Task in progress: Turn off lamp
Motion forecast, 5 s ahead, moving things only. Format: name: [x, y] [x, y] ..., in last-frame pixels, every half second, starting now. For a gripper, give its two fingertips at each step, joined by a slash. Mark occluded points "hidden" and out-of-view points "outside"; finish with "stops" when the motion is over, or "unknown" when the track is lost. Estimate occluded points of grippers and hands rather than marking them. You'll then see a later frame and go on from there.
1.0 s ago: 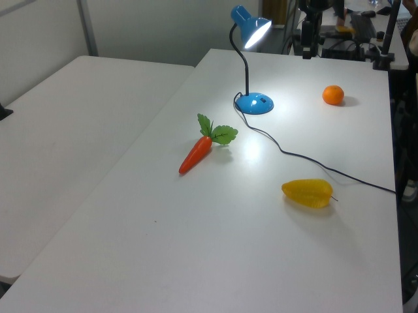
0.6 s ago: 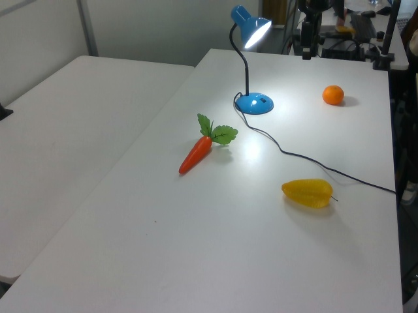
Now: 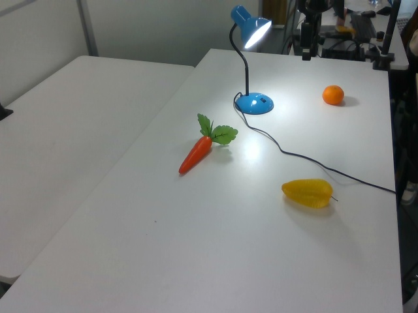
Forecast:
gripper: [313, 45]/[307, 59] [313, 46]/[307, 60] [310, 56]/[309, 59] [308, 60]/[308, 60] [297, 80]/[296, 81] [282, 103]/[282, 103] [275, 105]/[275, 105] [268, 101]/[267, 101] [265, 100]/[265, 100] [265, 101]/[265, 101] [269, 105]/[269, 105]

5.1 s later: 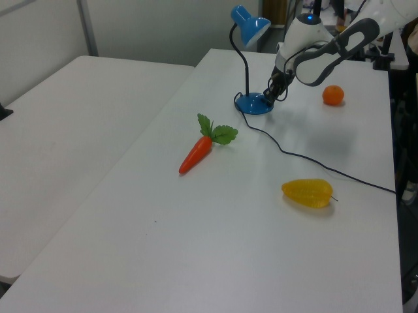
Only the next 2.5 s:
gripper: [270, 105]/[269, 105] [276, 105]/[276, 105] [283, 92]/[283, 92] [298, 72]/[298, 72] [305, 61]/[304, 65] [310, 43]/[305, 57]

